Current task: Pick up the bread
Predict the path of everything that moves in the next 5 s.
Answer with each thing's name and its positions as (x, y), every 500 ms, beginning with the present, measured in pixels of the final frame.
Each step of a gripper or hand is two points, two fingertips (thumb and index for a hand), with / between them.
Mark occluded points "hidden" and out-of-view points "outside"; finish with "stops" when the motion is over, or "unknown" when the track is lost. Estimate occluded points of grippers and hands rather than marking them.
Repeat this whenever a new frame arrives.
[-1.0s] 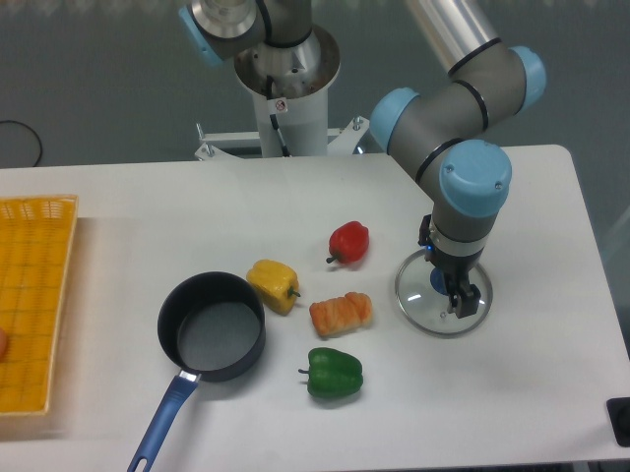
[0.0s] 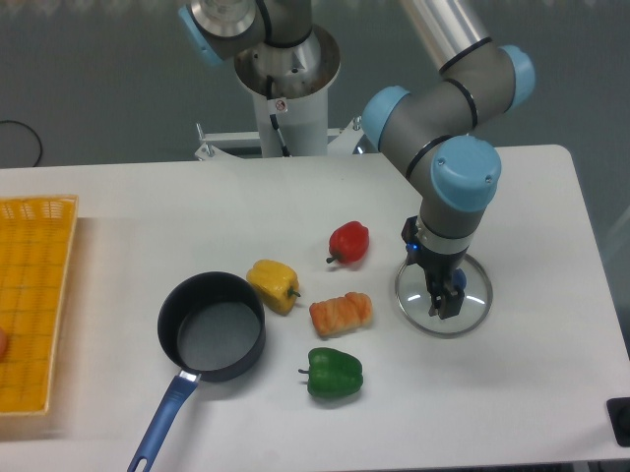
golden-brown bread: (341, 314) (341, 314) (341, 314) (341, 314) (341, 314) (341, 315) (343, 314) (338, 303) (323, 288) (275, 295) (239, 311)
gripper: (435, 311)/(413, 264) (421, 309)/(400, 263) (388, 323)/(368, 276) (374, 327)/(354, 280) (367, 334)/(347, 289) (364, 329)/(348, 292) (361, 317)/(355, 304) (364, 311)/(360, 301) (351, 286)/(346, 276) (292, 296)/(287, 286) (247, 326)/(241, 316)

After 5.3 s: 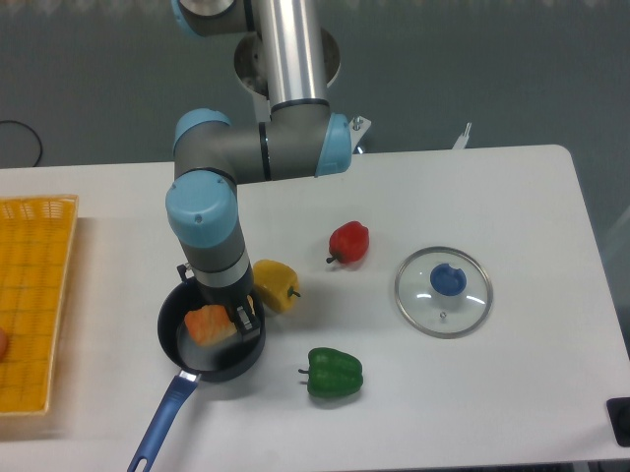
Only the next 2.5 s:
golden-brown bread: (216, 322) (200, 320) (205, 320) (223, 321) stops
human hand: outside outside outside outside (114, 470)/(94, 465) (168, 458)/(144, 429)
gripper: (248, 338)/(232, 305) (232, 342)/(210, 298) (231, 344)/(209, 300) (234, 345)/(211, 302) (271, 352)/(244, 309) (337, 348)/(312, 302)

